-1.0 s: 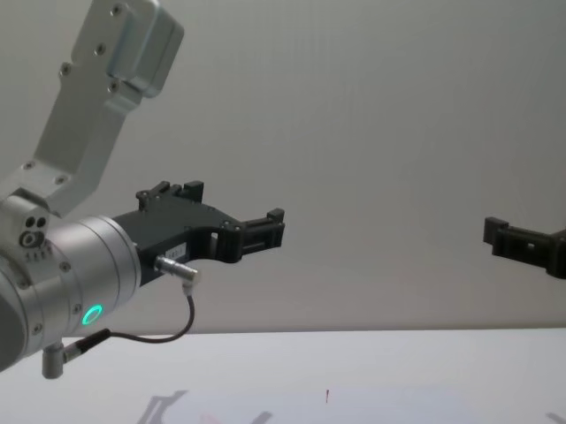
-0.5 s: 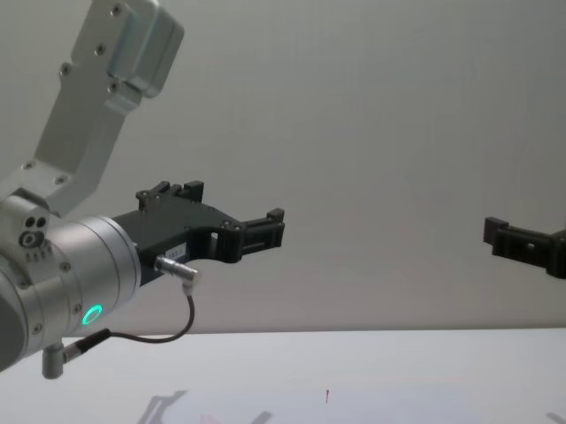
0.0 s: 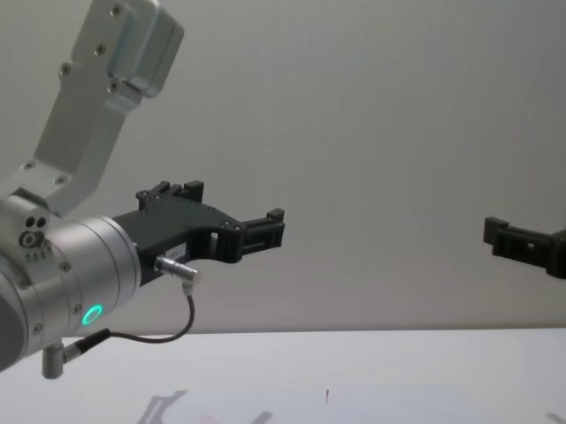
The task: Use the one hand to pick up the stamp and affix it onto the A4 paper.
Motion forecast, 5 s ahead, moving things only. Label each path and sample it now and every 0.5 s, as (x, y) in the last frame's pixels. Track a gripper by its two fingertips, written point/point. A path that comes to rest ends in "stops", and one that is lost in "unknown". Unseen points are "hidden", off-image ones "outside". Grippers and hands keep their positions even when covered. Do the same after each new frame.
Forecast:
wooden stamp: hidden hidden hidden hidden hidden hidden hidden hidden hidden (539, 360) (507, 370)
right gripper: (490, 230)/(564, 208) (496, 234)/(564, 213) (530, 257)/(564, 236) outside outside outside outside outside outside (525, 365)/(545, 358) (493, 373)/(513, 366)

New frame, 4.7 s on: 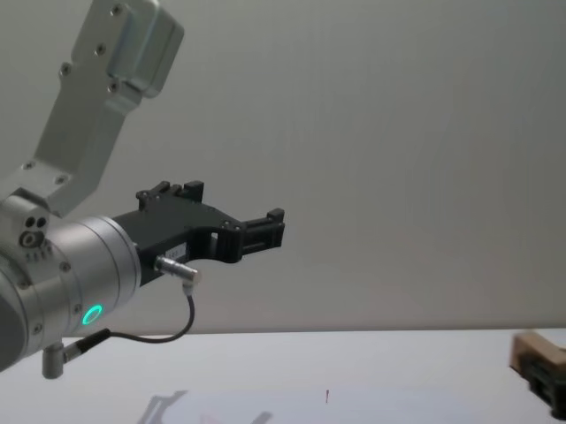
wooden stamp: (539, 360) (486, 376) (432, 391) (421, 415) (420, 422) (417, 422) (431, 335) (499, 305) (555, 335) hidden hidden
right gripper: (525, 365)/(545, 358) (472, 379)/(492, 372) (418, 394)/(439, 387) (408, 418)/(428, 410) (407, 422)/(427, 419) (405, 422)/(425, 422) (418, 337)/(440, 331) (486, 307)/(507, 302) (544, 338)/(564, 332) outside outside

